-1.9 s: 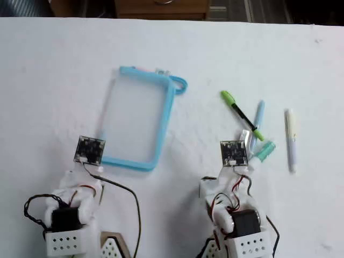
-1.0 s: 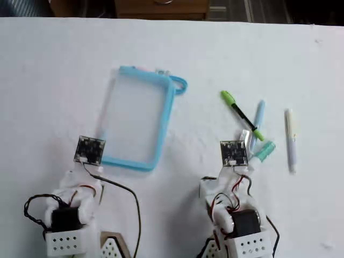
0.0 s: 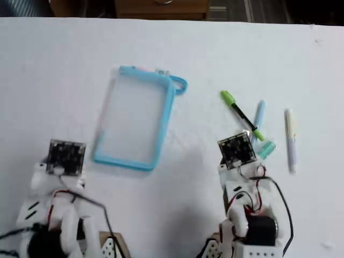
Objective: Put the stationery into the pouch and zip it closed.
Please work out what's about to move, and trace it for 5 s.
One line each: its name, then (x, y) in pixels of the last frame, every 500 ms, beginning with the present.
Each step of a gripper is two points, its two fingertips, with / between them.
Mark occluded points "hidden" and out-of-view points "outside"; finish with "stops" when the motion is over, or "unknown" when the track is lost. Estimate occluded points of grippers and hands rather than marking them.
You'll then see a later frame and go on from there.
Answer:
clear zip pouch with blue trim: (135, 118) (135, 118) (135, 118) (135, 118) (136, 118) (136, 119) (136, 119) (142, 120) (165, 121) (154, 121) (146, 128)
left gripper: (60, 169)/(67, 170) (56, 160)/(68, 161) (52, 150)/(68, 152) (51, 144)/(69, 148) (53, 144)/(70, 150) (47, 141)/(65, 146) (41, 138)/(60, 141) (32, 129)/(52, 131) (17, 111)/(43, 105) (18, 127)/(62, 114) (16, 91)/(54, 73)
right gripper: (226, 159)/(232, 157) (204, 129)/(215, 126) (183, 98)/(198, 94) (172, 82)/(189, 79) (177, 85)/(191, 83) (180, 72)/(191, 70) (183, 58)/(191, 56) (182, 38)/(188, 36) (161, 4)/(169, 3) (126, 16)/(135, 13) (130, 50)/(139, 47)

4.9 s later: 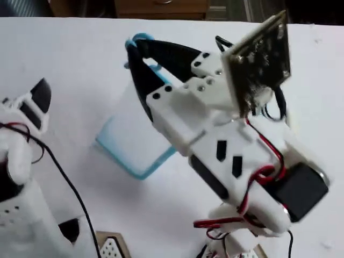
clear zip pouch with blue trim: (145, 125) (153, 137) (154, 147) (124, 153) (93, 159) (75, 157) (102, 132) (99, 140) (97, 144) (106, 134) (116, 130)
left gripper: (6, 98)/(44, 78) (55, 63)/(97, 51) (93, 35)/(140, 30) outside outside outside outside outside outside (25, 80)/(58, 74) (55, 75)/(86, 73)
right gripper: (130, 44)/(139, 41) (133, 73)/(140, 70) (127, 96)/(134, 92) (85, 95)/(92, 90) (43, 93)/(50, 88) (25, 88)/(32, 82) (88, 69)/(96, 65) (121, 86)/(128, 82) (154, 98)/(159, 93) (179, 87)/(184, 82) (194, 82)/(199, 77)

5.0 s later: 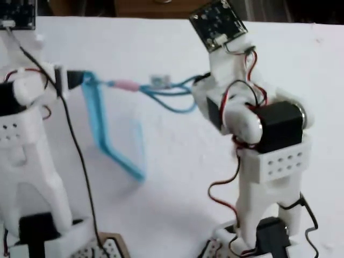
clear zip pouch with blue trim: (116, 130) (116, 129) (116, 128) (118, 128) (122, 127) (123, 127) (121, 127) (119, 127) (119, 127) (120, 127) (123, 126)
left gripper: (55, 75)/(86, 73) (71, 77)/(88, 76) (83, 79)/(89, 79) (87, 77)/(92, 77) (97, 73)/(103, 73) (99, 73)/(105, 73) (98, 73)/(104, 73) (97, 73)/(103, 73) (97, 73)/(103, 73) (98, 73)/(104, 73) (102, 73)/(108, 73)
right gripper: (194, 82)/(199, 77) (195, 82)/(199, 78) (201, 85)/(211, 80) (223, 101)/(249, 90) (192, 125)/(215, 107) (149, 128)/(169, 112) (134, 109)/(151, 97) (127, 89)/(140, 80) (122, 81)/(131, 73) (153, 54)/(160, 49) (203, 26)/(211, 21)

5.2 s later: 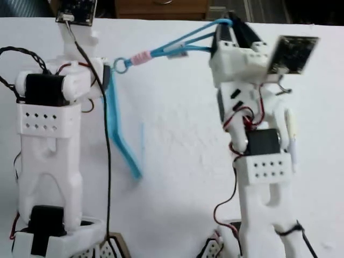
clear zip pouch with blue trim: (125, 125) (135, 112) (141, 102) (133, 104) (137, 104) (138, 97) (132, 96) (131, 96) (130, 96) (130, 96) (133, 99)
left gripper: (104, 73)/(110, 73) (101, 72)/(107, 72) (98, 71)/(104, 71) (99, 63)/(105, 63) (110, 58)/(116, 58) (113, 42)/(119, 42) (107, 41)/(113, 41) (107, 41)/(113, 41) (106, 42)/(112, 42) (105, 42)/(111, 42) (95, 41)/(112, 43)
right gripper: (223, 19)/(231, 12) (270, 14)/(280, 10) (299, 29)/(309, 26) (253, 119)/(264, 113) (264, 174)/(312, 147) (234, 164)/(282, 134) (155, 164)/(188, 118) (178, 157)/(217, 114) (156, 132)/(192, 96) (124, 95)/(153, 73) (124, 88)/(146, 73)

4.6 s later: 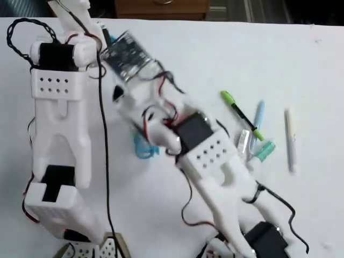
clear zip pouch with blue trim: (130, 96) (133, 100) (137, 103) (141, 106) (145, 121) (152, 136) (156, 134) (156, 135) (155, 135) (156, 135) (155, 131)
left gripper: (105, 42)/(111, 42) (93, 41)/(113, 43) (80, 41)/(115, 45) (68, 40)/(117, 46) (48, 60)/(85, 56) (103, 86)/(128, 82) (106, 90)/(128, 93) (112, 93)/(130, 97) (119, 96)/(132, 101) (129, 103)/(138, 109) (134, 99)/(142, 104)
right gripper: (117, 87)/(144, 68) (125, 88)/(146, 74) (134, 90)/(148, 80) (143, 92)/(150, 86) (159, 121)/(166, 115) (174, 147)/(181, 140) (179, 143)/(185, 136) (179, 144)/(185, 137) (179, 144)/(185, 137) (177, 144)/(184, 137) (175, 140)/(181, 133)

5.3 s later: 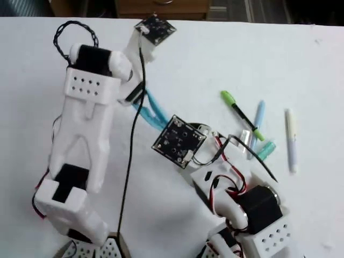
clear zip pouch with blue trim: (154, 127) (154, 109) (134, 97) (134, 66) (132, 71) (137, 91) (137, 71) (138, 75) stops
green and black pen: (242, 115) (242, 115) (242, 115) (242, 115) (242, 115) (242, 115) hidden (235, 113) hidden (182, 59) (190, 64)
left gripper: (138, 94)/(145, 97) (123, 77)/(129, 81) (93, 87)/(99, 88) (95, 61)/(102, 62) (94, 69)/(100, 70) (100, 82)/(106, 83) (99, 64)/(106, 66) (101, 67)/(107, 68) stops
right gripper: (172, 135)/(179, 128) (176, 142)/(200, 106) (236, 111)/(273, 100) (244, 99)/(273, 99) (234, 98)/(254, 94) (225, 97)/(242, 92) (220, 101)/(236, 95) (224, 88)/(232, 86) (220, 39)/(230, 38) (179, 7)/(197, 8) (189, 16)/(209, 14)

